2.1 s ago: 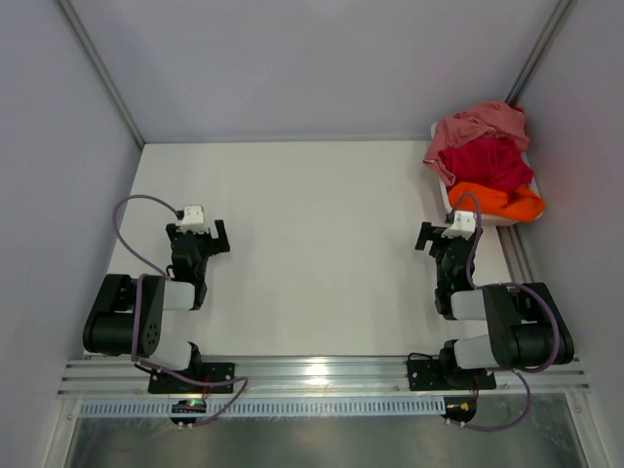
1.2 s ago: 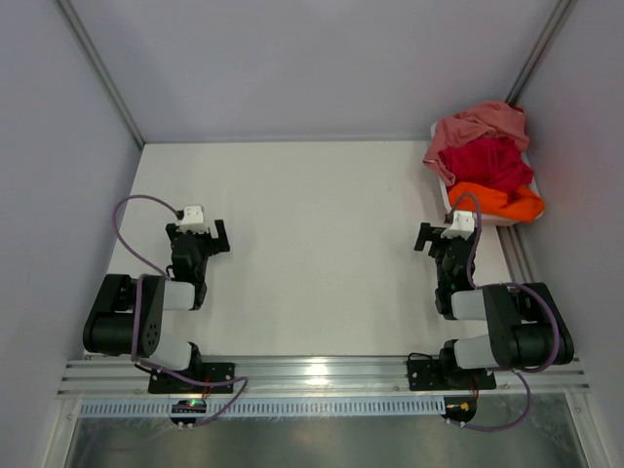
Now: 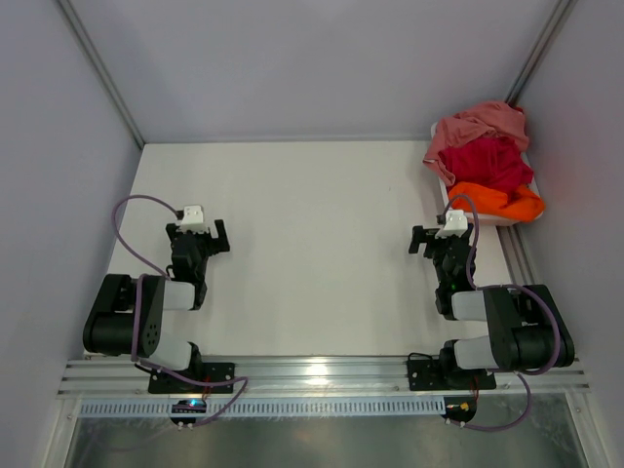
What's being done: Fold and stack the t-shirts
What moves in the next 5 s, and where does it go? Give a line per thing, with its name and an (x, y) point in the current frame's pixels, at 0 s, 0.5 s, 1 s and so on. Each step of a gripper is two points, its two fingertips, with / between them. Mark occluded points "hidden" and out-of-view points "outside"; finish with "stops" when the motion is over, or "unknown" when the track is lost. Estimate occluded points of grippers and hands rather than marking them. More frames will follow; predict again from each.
robot's left gripper: (190, 230)/(221, 227) (190, 230)/(221, 227) (195, 229)/(217, 228) (189, 215)/(222, 214) (193, 210)/(226, 216) (201, 197)/(233, 212) (195, 205)/(229, 213) (205, 208)/(235, 216) (210, 205)/(239, 210) (214, 200)/(242, 207) (227, 201)/(251, 209)
robot's right gripper: (414, 228)/(447, 226) (417, 228)/(445, 226) (415, 228)/(447, 226) (415, 226)/(448, 223) (414, 197)/(448, 186) (441, 223)/(475, 204) (453, 235)/(488, 224) (458, 208)/(496, 203) (433, 203)/(466, 189) (408, 185)/(427, 181) (383, 208)/(390, 191)

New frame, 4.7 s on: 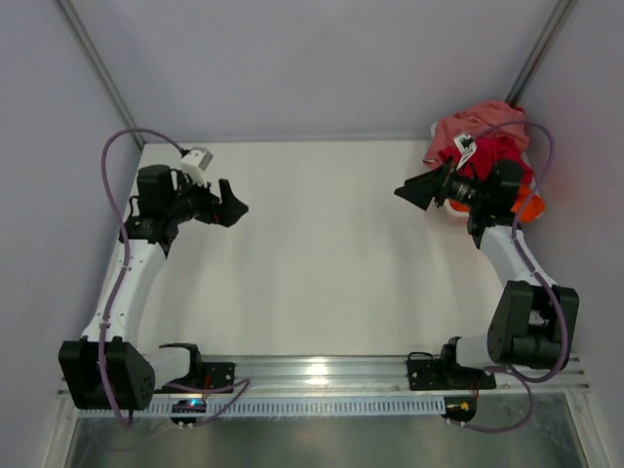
robot's left gripper: (221, 200)/(247, 208) (231, 202)/(254, 211) (237, 208)/(258, 217) (263, 213)/(270, 228) (272, 225)/(272, 241) (274, 235)/(274, 235) (275, 233)/(275, 239) (275, 229)/(276, 247) (218, 206)/(248, 218) (190, 191)/(225, 192) (226, 167)/(257, 171)
robot's right gripper: (396, 191)/(405, 183) (367, 209)/(372, 187) (351, 216)/(354, 196) (345, 236)/(346, 218) (345, 236)/(345, 231) (340, 238)/(340, 238) (339, 245)/(339, 240) (340, 252)/(342, 228) (380, 191)/(411, 171) (460, 168)/(497, 174) (433, 153)/(469, 151)

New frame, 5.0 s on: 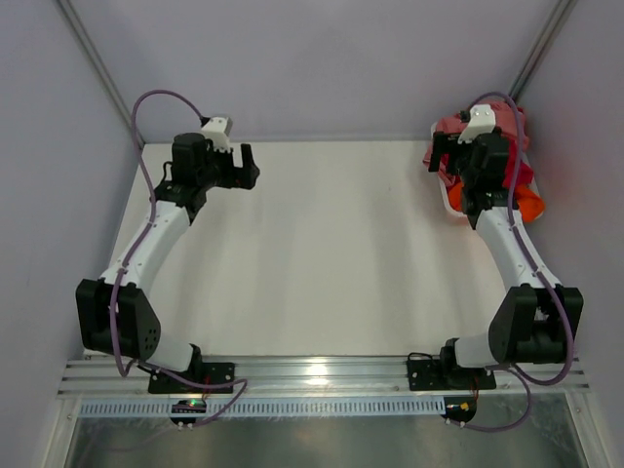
salmon pink t-shirt: (474, 132) (474, 132) (474, 132) (474, 132) (472, 122) (480, 100) (447, 145) (398, 214) (350, 282) (337, 246) (336, 228)
robot's left gripper: (228, 167)/(259, 172) (233, 188)/(261, 198) (226, 202)/(255, 214) (227, 206)/(255, 218) (229, 210)/(256, 220) (233, 208)/(260, 219) (218, 200)/(248, 209) (215, 198)/(246, 208) (228, 205)/(256, 215) (243, 224)/(264, 240) (249, 237)/(267, 254)
robot's right gripper: (434, 150)/(471, 147) (445, 93)/(479, 88) (448, 121)/(474, 116) (461, 132)/(461, 132) (479, 103)/(480, 103) (538, 14)/(539, 14) (400, 101)/(401, 101) (321, 209)/(321, 208) (345, 228)/(345, 228) (346, 176)/(355, 168) (355, 199)/(376, 180)

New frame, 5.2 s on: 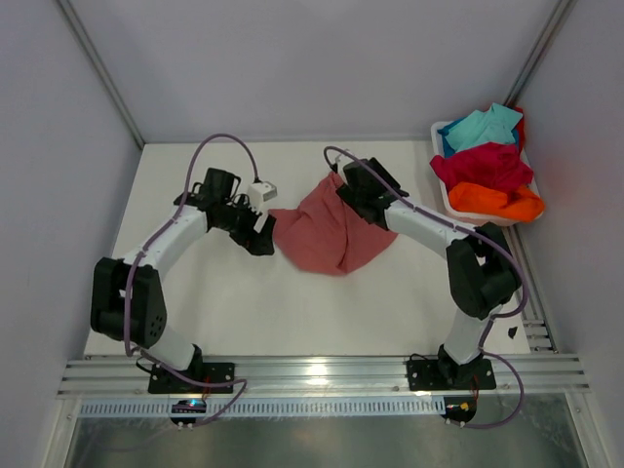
salmon pink t-shirt: (336, 226) (339, 221) (336, 216) (326, 200) (245, 215) (233, 248) (275, 243) (295, 206) (247, 232) (244, 231) (250, 208)
robot's left gripper: (257, 238)/(274, 253) (275, 243)/(292, 254) (291, 235)/(295, 238) (285, 210)/(285, 210) (228, 117)/(228, 117) (255, 158)/(255, 158) (322, 184)/(322, 184) (280, 120)/(280, 120) (215, 132)/(215, 132) (235, 133)/(235, 133) (208, 107)/(208, 107)
robot's right gripper: (368, 201)/(389, 182) (393, 205)/(415, 190) (386, 210)/(408, 195) (388, 212)/(411, 197) (386, 213)/(409, 199) (382, 216)/(405, 202) (382, 216)/(405, 202) (382, 215)/(405, 202) (369, 227)/(389, 211) (322, 250)/(334, 230) (299, 273)/(305, 256)

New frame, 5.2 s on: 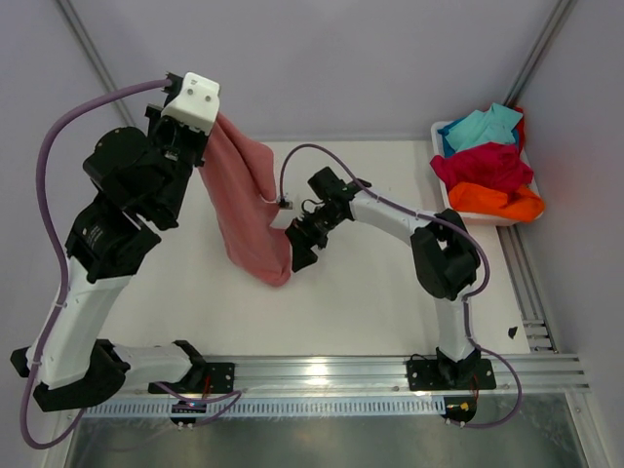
salmon pink t-shirt: (246, 201) (222, 218) (228, 215) (216, 230) (245, 246) (288, 257) (294, 269) stops
robot's left gripper: (191, 105)/(191, 105) (186, 106)/(186, 106) (195, 106)/(195, 106) (197, 105)/(197, 105) (263, 141)/(263, 141) (346, 212)/(346, 212) (338, 195)/(358, 226) (261, 165)/(293, 187) (222, 195)/(254, 210) (228, 223)/(254, 231) (243, 238)/(264, 245)
robot's right gripper: (294, 270)/(300, 253) (261, 281)/(266, 262) (248, 296)/(251, 279) (235, 319)/(234, 298) (298, 253)/(315, 225) (369, 220)/(396, 200) (378, 205)/(407, 188) (359, 199)/(388, 180) (334, 248)/(348, 221) (336, 265)/(347, 239) (336, 267)/(347, 240)

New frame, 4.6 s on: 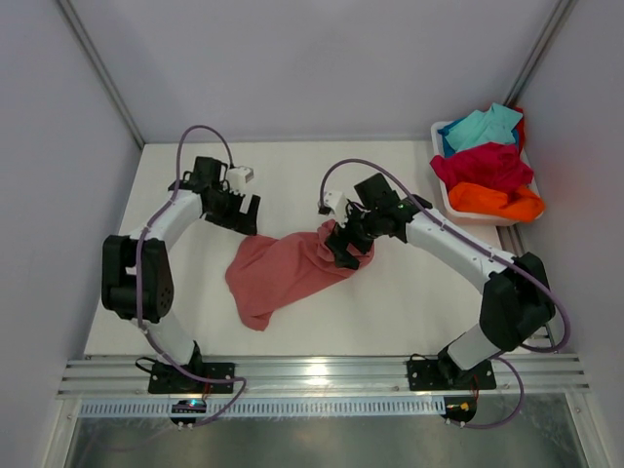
salmon pink t-shirt: (295, 269) (295, 269) (284, 236) (249, 169) (238, 178) (244, 218) (263, 239) (265, 242) stops
robot's left gripper: (231, 225)/(256, 233) (245, 239)/(264, 246) (253, 211)/(253, 211) (222, 104)/(223, 104) (215, 183)/(215, 183) (248, 205)/(248, 205) (310, 263)/(313, 278) (300, 233)/(312, 266) (224, 179)/(256, 197) (214, 189)/(246, 197) (204, 198)/(235, 202)
robot's right gripper: (336, 265)/(347, 239) (336, 266)/(347, 240) (336, 263)/(349, 237) (336, 259)/(351, 235) (335, 254)/(351, 230) (339, 237)/(360, 215) (345, 218)/(371, 198) (339, 224)/(364, 204) (328, 266)/(337, 240) (307, 289)/(312, 259) (282, 300)/(284, 270)

